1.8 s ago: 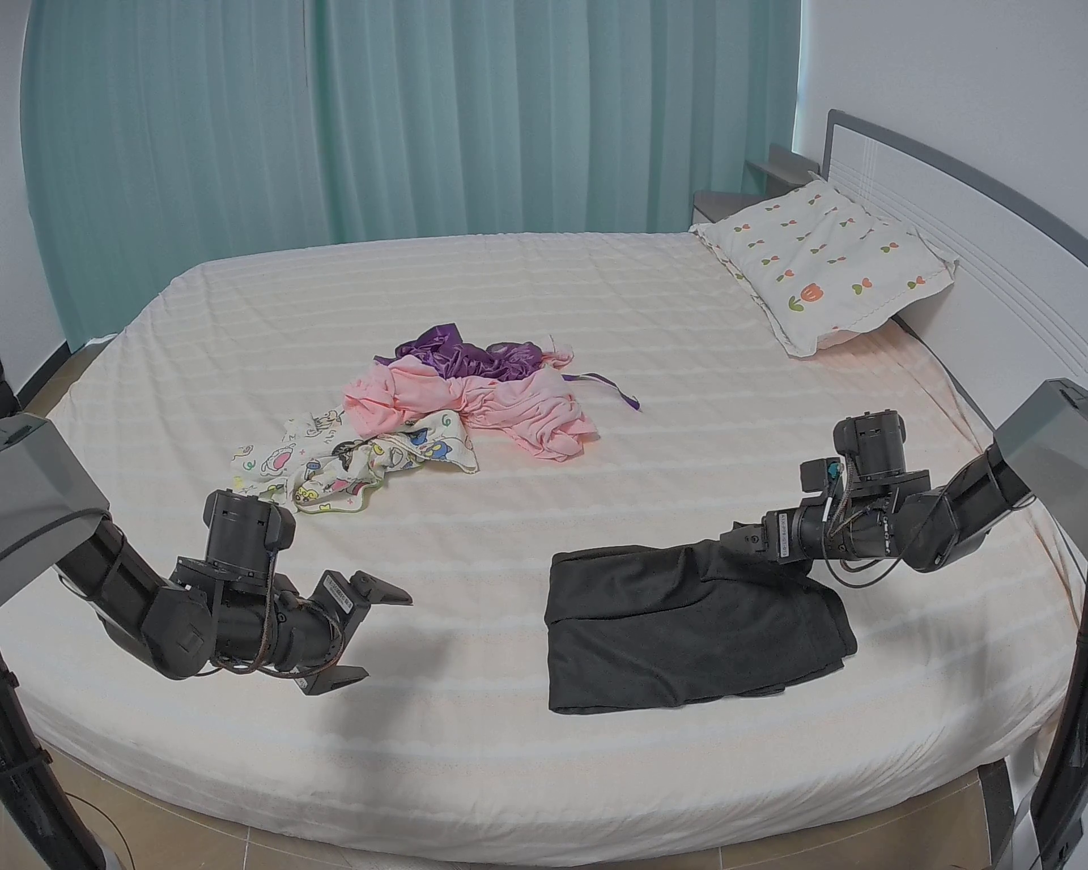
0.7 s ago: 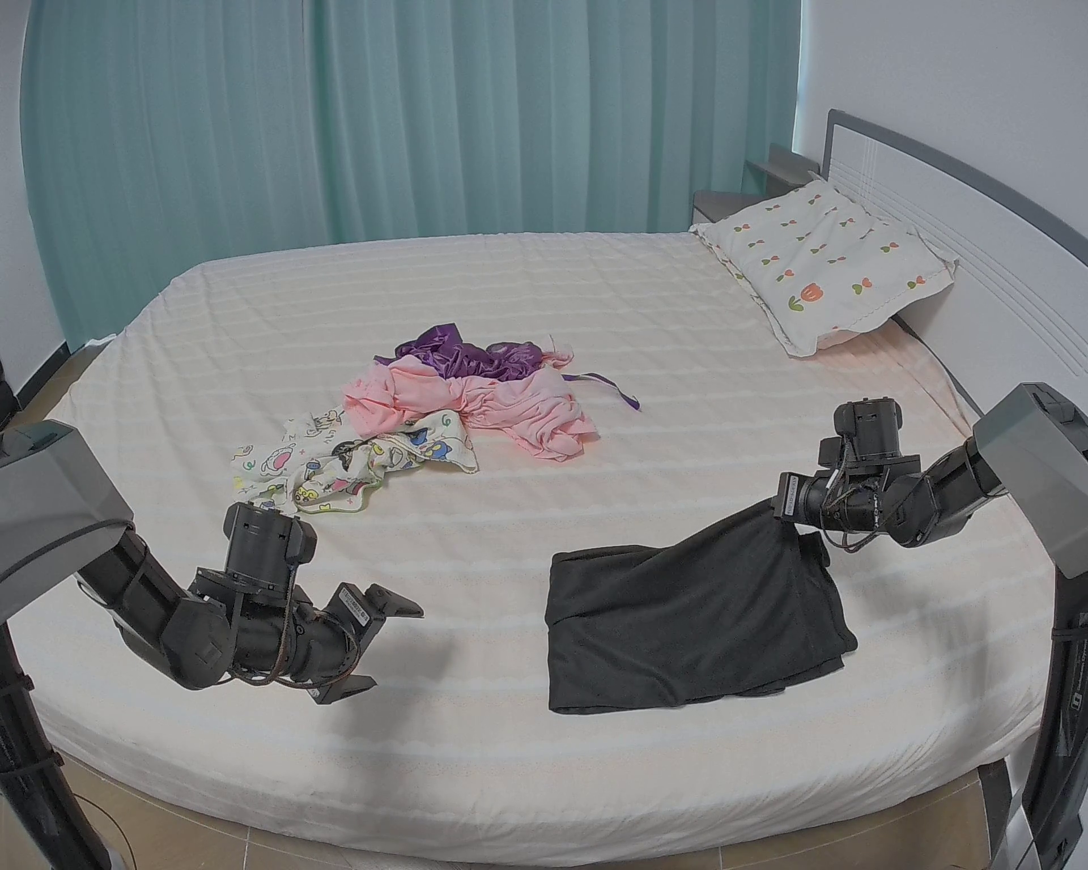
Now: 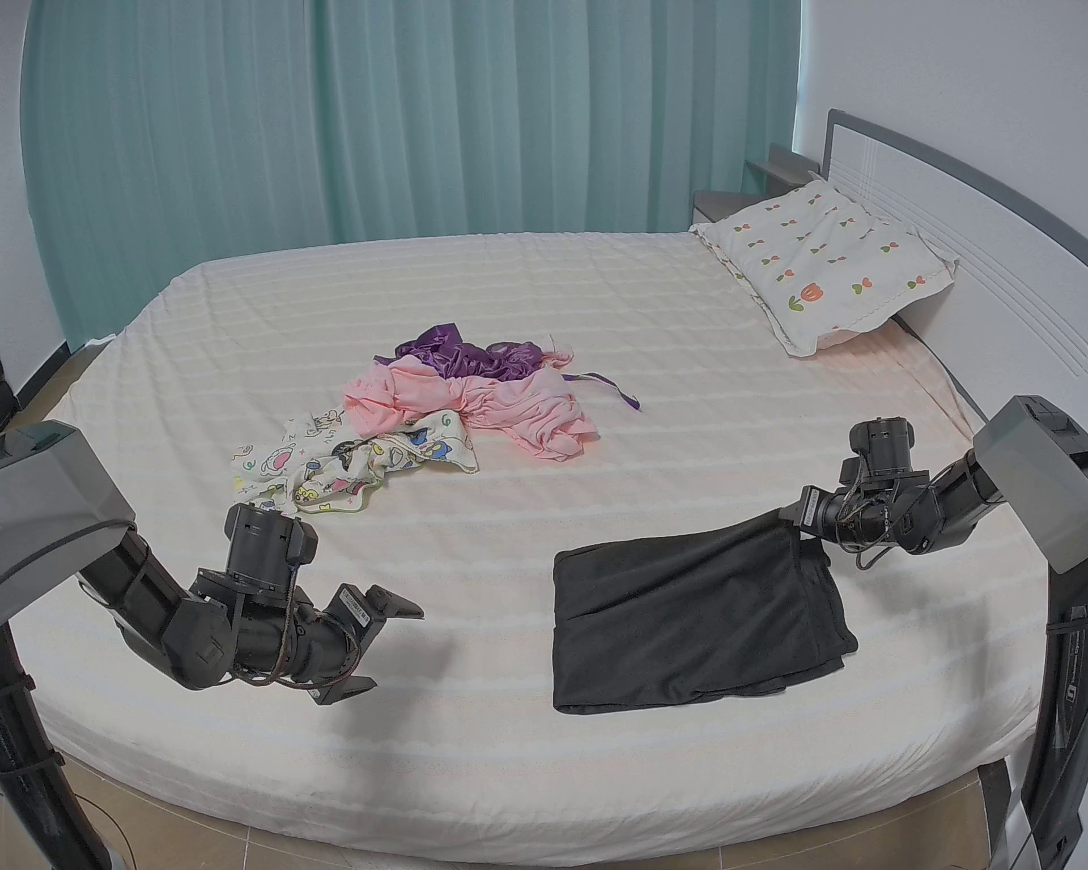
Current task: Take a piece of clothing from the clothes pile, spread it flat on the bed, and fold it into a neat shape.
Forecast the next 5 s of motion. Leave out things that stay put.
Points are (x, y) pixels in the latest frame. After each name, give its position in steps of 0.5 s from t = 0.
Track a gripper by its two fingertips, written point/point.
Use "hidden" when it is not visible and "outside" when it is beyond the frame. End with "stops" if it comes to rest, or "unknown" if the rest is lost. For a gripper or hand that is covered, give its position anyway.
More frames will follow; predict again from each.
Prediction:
robot's left gripper: (376, 681)/(422, 614) (376, 682)/(422, 615) (383, 690)/(430, 623) (387, 694)/(433, 627) stops
robot's right gripper: (784, 514)/(812, 525) (788, 533)/(844, 560) (781, 591)/(832, 618) (782, 602)/(830, 629) (806, 642)/(809, 643) (824, 656)/(827, 658) (828, 667)/(831, 668) (807, 645)/(858, 664) (801, 540)/(851, 566) (772, 508)/(815, 545) (788, 523)/(794, 529)

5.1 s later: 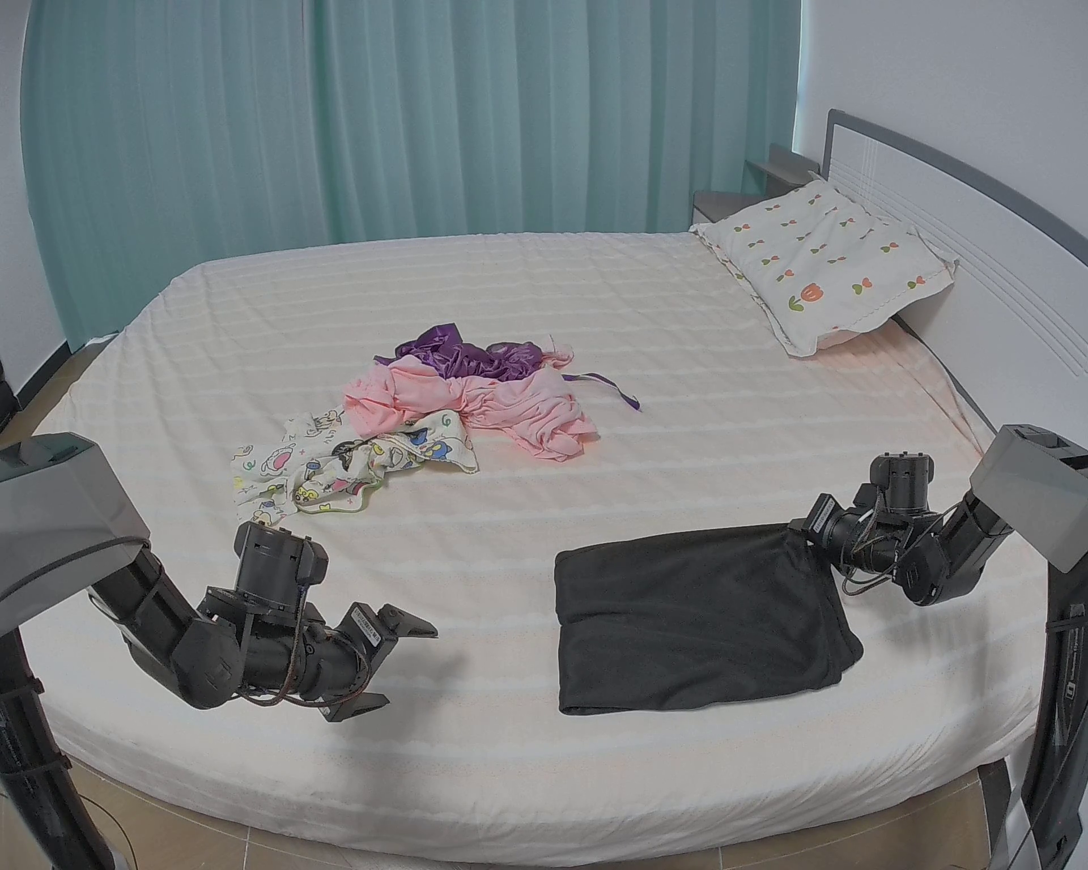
black folded trousers: (702, 618) (707, 615) (705, 615) (705, 615) (705, 615) (704, 617) (707, 620) (703, 616) (669, 615) (612, 623) (592, 630)
robot's left gripper: (388, 698)/(435, 633) (388, 699)/(435, 633) (388, 698)/(435, 633) (390, 699)/(437, 634) (391, 701)/(439, 637) (391, 702)/(439, 637) (391, 702)/(439, 637) (391, 701)/(439, 637) (393, 702)/(442, 638) (412, 683)/(464, 623) (420, 653)/(485, 612)
robot's right gripper: (793, 524)/(795, 526) (805, 515)/(807, 518) (799, 495)/(829, 534) (812, 564)/(851, 606) (800, 616)/(836, 642) (833, 656)/(835, 657) (848, 661)/(850, 662) (827, 631)/(870, 657) (836, 574)/(871, 613) (834, 577)/(869, 616) (832, 583)/(867, 622)

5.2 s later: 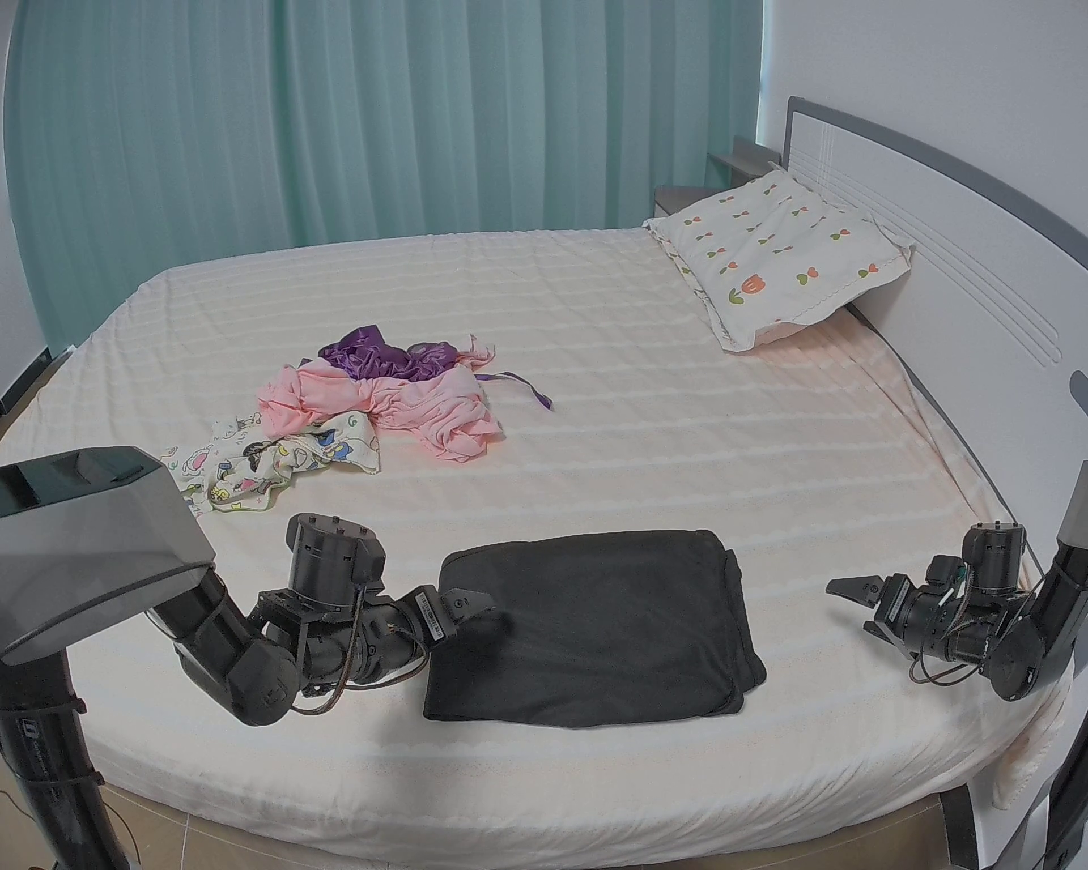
black folded trousers: (592, 630) (592, 630) (592, 630) (589, 633) (582, 641) (573, 648) (564, 653) (563, 655) (568, 667) stops
robot's left gripper: (425, 642)/(491, 604) (450, 627)/(513, 593) (478, 619)/(483, 617) (469, 632)/(474, 629) (455, 633)/(460, 630) (434, 630)/(438, 627) (428, 628)/(433, 625) (429, 631)/(434, 627) (407, 669)/(462, 628) (386, 652)/(435, 604) (383, 685)/(439, 659)
robot's right gripper: (831, 585)/(866, 623) (827, 590)/(863, 628) (826, 593)/(862, 631) (824, 596)/(860, 634) (821, 599)/(858, 636) (821, 601)/(857, 638) (821, 600)/(857, 639) (818, 602)/(854, 640) (799, 616)/(838, 651) (721, 668)/(769, 690) (686, 705)/(739, 718)

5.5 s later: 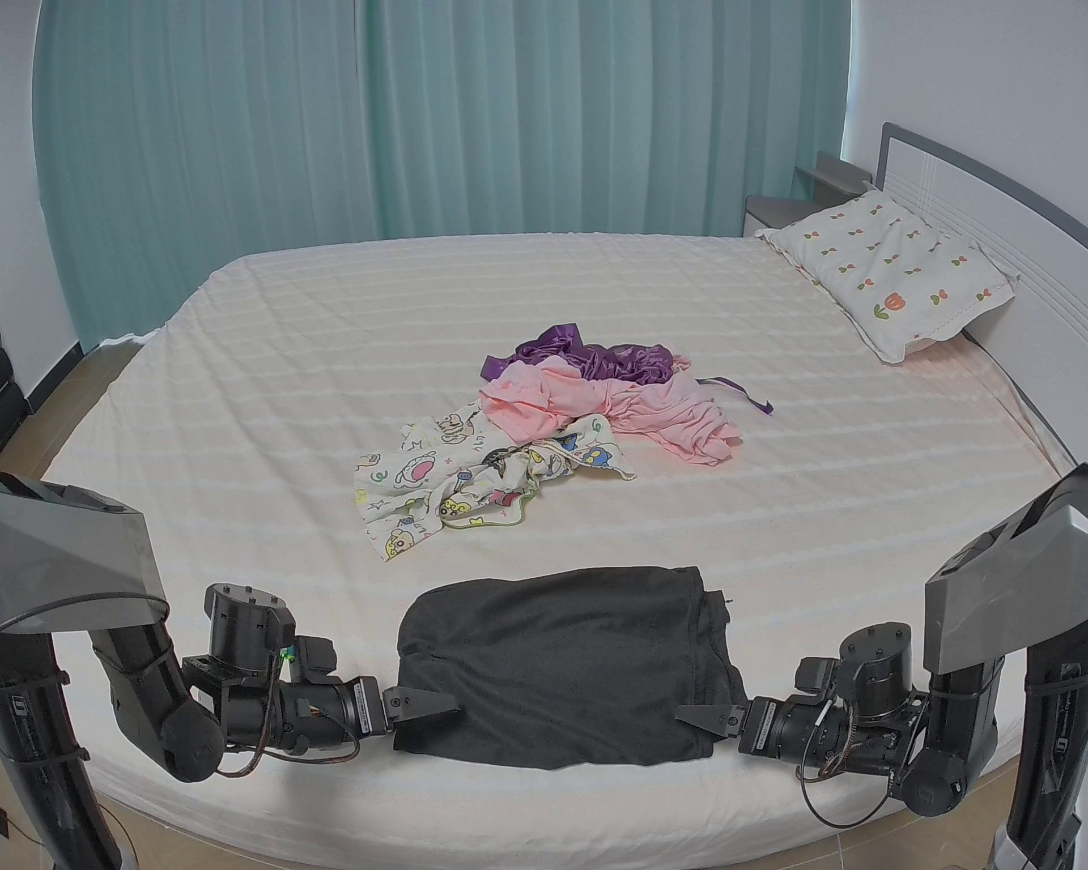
robot's left gripper: (400, 722)/(455, 703) (428, 724)/(433, 723) (421, 751)/(425, 750) (416, 760)/(421, 759) (385, 751)/(451, 734) (392, 699)/(451, 667) (395, 697)/(453, 664) (393, 694)/(451, 662) (394, 700)/(453, 668) (384, 686)/(442, 652) (301, 598)/(355, 552)
robot's right gripper: (681, 711)/(734, 724) (698, 717)/(707, 720) (714, 734)/(718, 735) (717, 741)/(721, 742) (708, 708)/(761, 721) (710, 604)/(754, 630) (681, 566)/(719, 592) (705, 571)/(707, 572) (705, 560)/(716, 570) (717, 515)/(756, 554) (816, 449)/(856, 493)

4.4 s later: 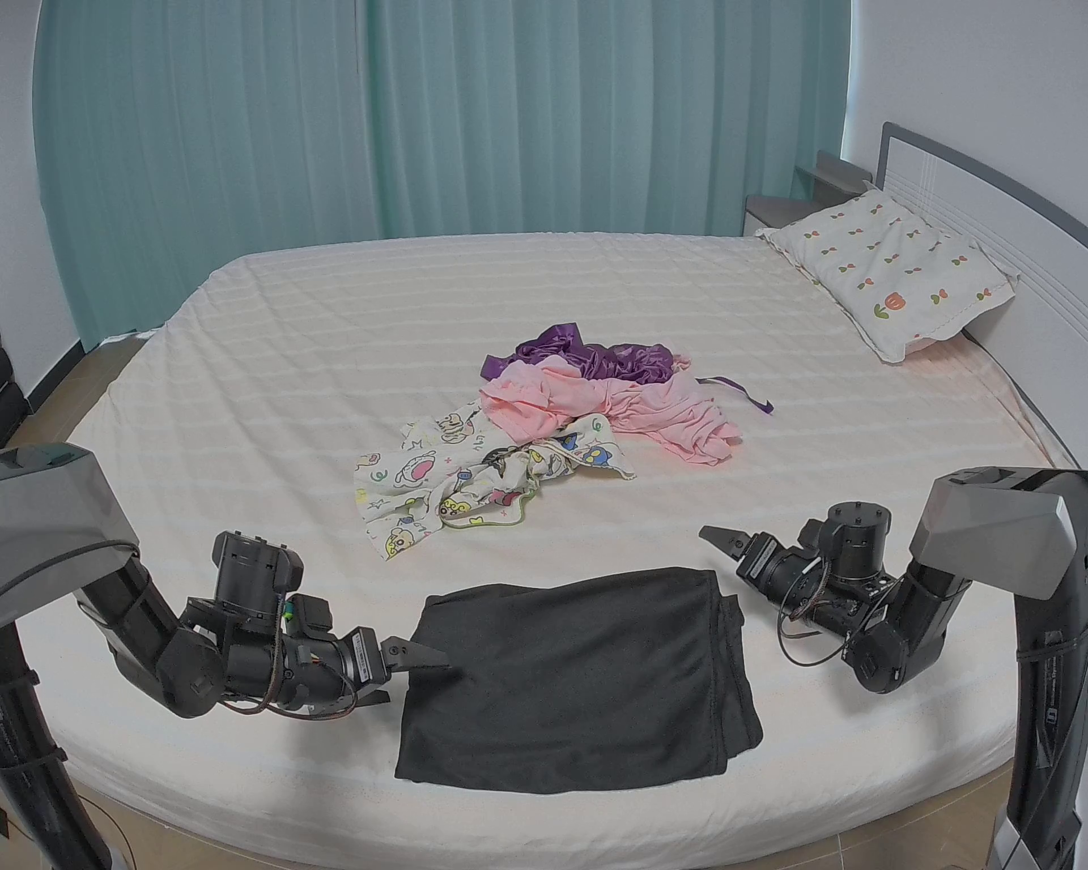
robot's left gripper: (390, 696)/(448, 663) (328, 617)/(383, 573) (177, 588)/(226, 552) (67, 652)/(121, 655) (8, 693)/(75, 710) (23, 717)/(97, 742) (51, 724)/(129, 767) stops
robot's right gripper: (707, 530)/(746, 568) (788, 454)/(827, 499) (935, 488)/(976, 507) (978, 696)/(1024, 668) (1001, 748)/(1056, 707) (1013, 742)/(1075, 699) stops

